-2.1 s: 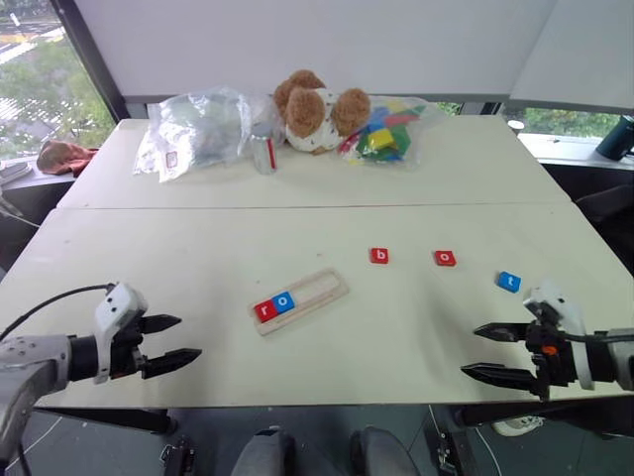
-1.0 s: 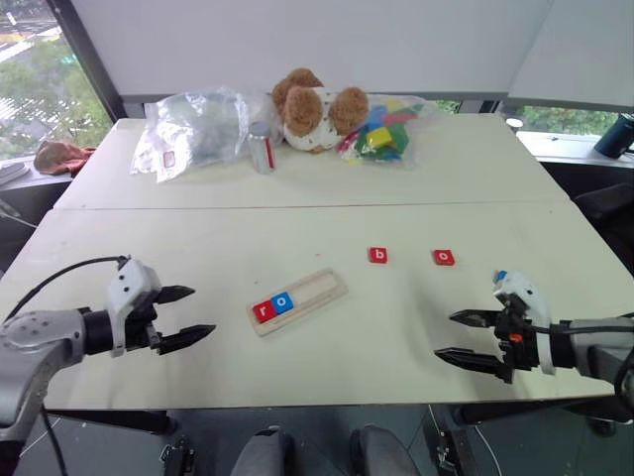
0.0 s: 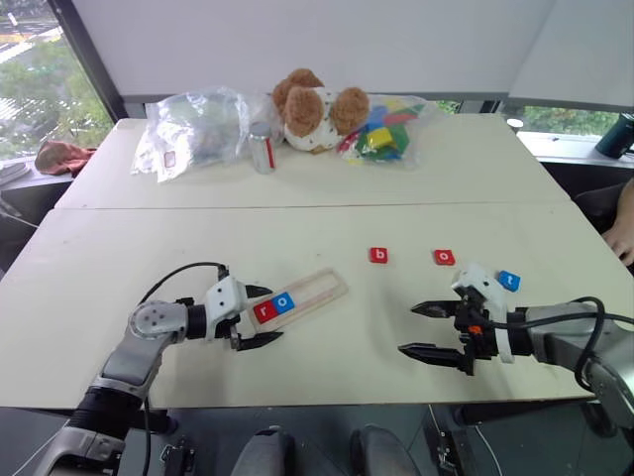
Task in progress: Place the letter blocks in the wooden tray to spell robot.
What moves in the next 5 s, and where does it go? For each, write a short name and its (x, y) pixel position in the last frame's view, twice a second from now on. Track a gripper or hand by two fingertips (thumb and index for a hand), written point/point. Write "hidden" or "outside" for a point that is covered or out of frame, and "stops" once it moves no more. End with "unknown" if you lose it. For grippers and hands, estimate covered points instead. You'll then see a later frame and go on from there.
wooden tray: (298, 301) (315, 297) (334, 294) (350, 296) stops
red letter r block: (265, 311) (283, 298) (301, 290) (317, 290) stops
blue letter o block: (283, 302) (308, 294) (331, 290) (347, 292) stops
red letter b block: (378, 256) (380, 256) (380, 256) (376, 255) (372, 254) (372, 253) (386, 247) (436, 295) (435, 297) (432, 297) (437, 298)
red letter o block: (445, 258) (446, 258) (445, 258) (443, 258) hidden (433, 254) (435, 254) (435, 254) (435, 254) (431, 253) (438, 255)
blue letter t block: (508, 282) (511, 282) hidden hidden (501, 276) (497, 275) (498, 276) (498, 276) hidden (495, 275) hidden
left gripper: (273, 292)/(284, 333) (286, 287)/(292, 319) (307, 280)/(308, 314) (310, 271)/(309, 311) (245, 243)/(254, 283) (240, 248)/(257, 287) (257, 256)/(271, 296) (279, 259)/(289, 300) (279, 262)/(288, 302) (262, 276)/(265, 321) (251, 280)/(258, 323)
right gripper: (410, 309)/(397, 348) (422, 304)/(406, 341) (438, 296)/(416, 328) (440, 278)/(410, 303) (396, 237)/(358, 247) (388, 247)/(358, 253) (394, 247)/(377, 251) (446, 296)/(423, 298) (468, 272)/(430, 274) (460, 275)/(452, 315) (442, 283)/(439, 312)
human hand: (603, 237)/(611, 253) (609, 244)/(619, 260) (608, 245)/(620, 262) (602, 239)/(612, 257) (588, 228)/(595, 243) (582, 224)/(590, 240) (591, 231)/(600, 248) (600, 240)/(614, 264) (601, 241)/(615, 265) (586, 230)/(596, 250) (588, 223)/(598, 242)

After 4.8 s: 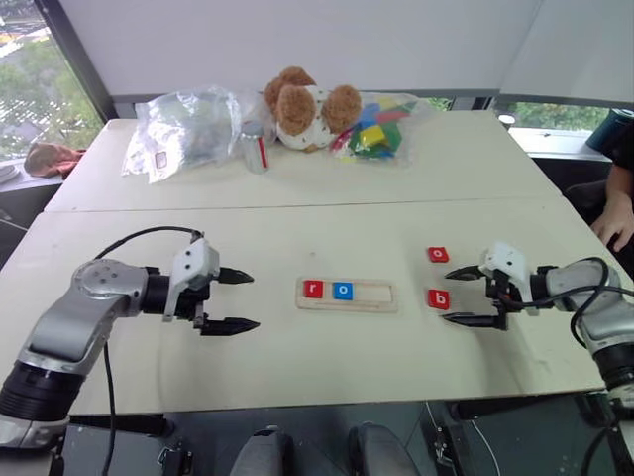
blue letter o block: (343, 291) (343, 291) (347, 290) (341, 290) (335, 290) (330, 289) (324, 289) (327, 289) (322, 289) stops
red letter b block: (438, 299) (428, 295) (372, 284) (363, 287) (355, 290) (349, 290) (343, 290) (346, 290) (341, 290) stops
red letter o block: (438, 255) (438, 255) hidden hidden hidden hidden hidden (445, 256) (436, 254) (431, 256) (446, 273)
left gripper: (255, 280)/(261, 324) (248, 279)/(255, 321) (248, 278)/(255, 319) (250, 279)/(259, 320) (253, 281)/(263, 321) (254, 279)/(265, 320) (255, 277)/(266, 318) (272, 253)/(285, 296) (285, 249)/(296, 291) (287, 250)/(298, 290) (289, 247)/(301, 288)
right gripper: (444, 277)/(441, 316) (432, 286)/(430, 306) (376, 273)/(375, 294) (367, 276)/(367, 297) (358, 278)/(358, 299) (351, 273)/(350, 304) (344, 269)/(342, 308) (436, 228)/(409, 248) (454, 241)/(420, 250) (441, 256)/(420, 257) (456, 274)/(432, 276)
human hand: (591, 229)/(599, 247) (587, 220)/(601, 240) (602, 230)/(622, 254) (602, 233)/(622, 259) (603, 236)/(624, 265) (600, 232)/(615, 257) (595, 227)/(604, 248) (595, 224)/(603, 241) (589, 224)/(597, 241) outside outside

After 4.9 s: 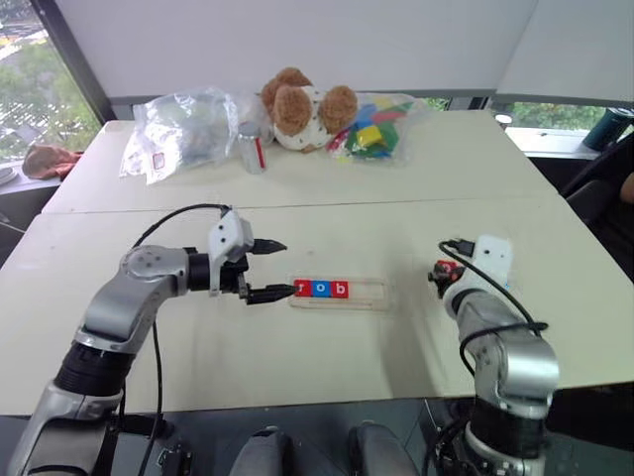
red letter o block: (446, 269) (447, 300) (451, 305) (451, 305) (416, 295) (381, 285) (367, 284) (365, 288) (360, 291) stops
left gripper: (288, 247)/(300, 288) (295, 249)/(305, 289) (290, 253)/(297, 297) (282, 282)/(288, 327) (280, 284)/(286, 329) stops
right gripper: (456, 270)/(432, 274) (459, 299)/(432, 295) (478, 234)/(441, 257) (461, 285)/(450, 322) (421, 278)/(416, 309) (382, 272)/(382, 296) (367, 273)/(370, 294) (366, 277)/(368, 298) (360, 279)/(362, 300) (357, 278)/(357, 300) (355, 263)/(359, 304)

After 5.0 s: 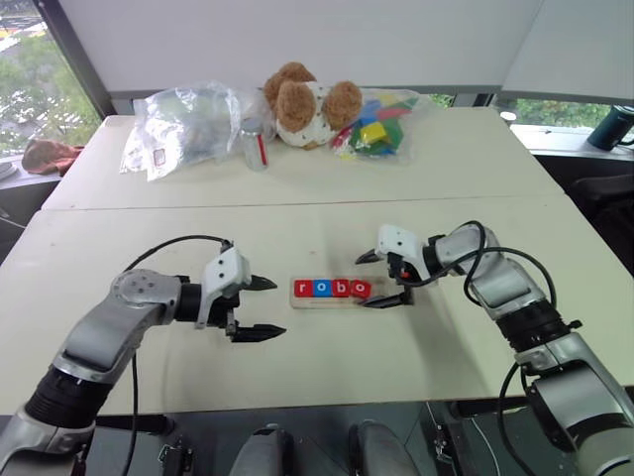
blue letter t block: hidden hidden hidden (501, 276) (494, 273) (494, 274) (469, 280) (441, 287) (429, 291) stops
left gripper: (278, 287)/(287, 330) (282, 280)/(291, 324) (285, 274)/(296, 317) (302, 257)/(313, 303) (318, 263)/(327, 308) (317, 267)/(328, 312) (308, 265)/(318, 309) (308, 263)/(317, 307) (305, 270)/(308, 316) (293, 276)/(296, 323) (284, 276)/(290, 321)
right gripper: (355, 263)/(359, 304) (388, 240)/(380, 277) (422, 218)/(401, 250) (500, 220)/(465, 229) (512, 289)/(479, 282) (502, 275)/(479, 268) (477, 283)/(453, 282) (455, 277)/(423, 281) (447, 272)/(428, 297) (438, 273)/(432, 304) (434, 278)/(430, 297)

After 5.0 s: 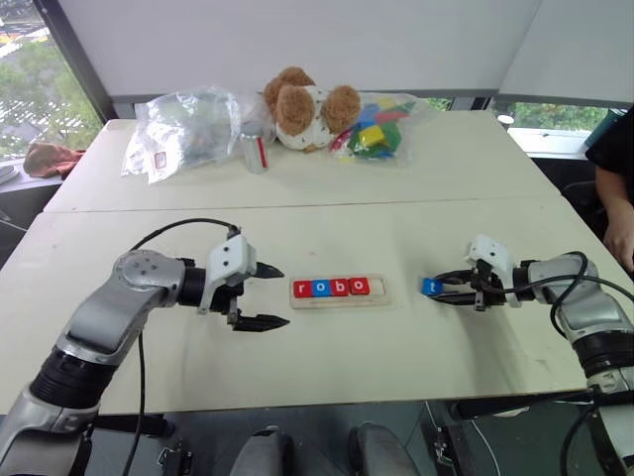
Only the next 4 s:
blue letter t block: (432, 288) (381, 278) (378, 283) (375, 285) (373, 284) (373, 287) (372, 290) stops
right gripper: (434, 278)/(430, 297) (380, 268)/(384, 288) (376, 273)/(381, 292) (372, 275)/(377, 294) (367, 259)/(374, 290) (369, 250)/(375, 291) (366, 245)/(367, 284) (362, 247)/(365, 287) (362, 244)/(363, 282)

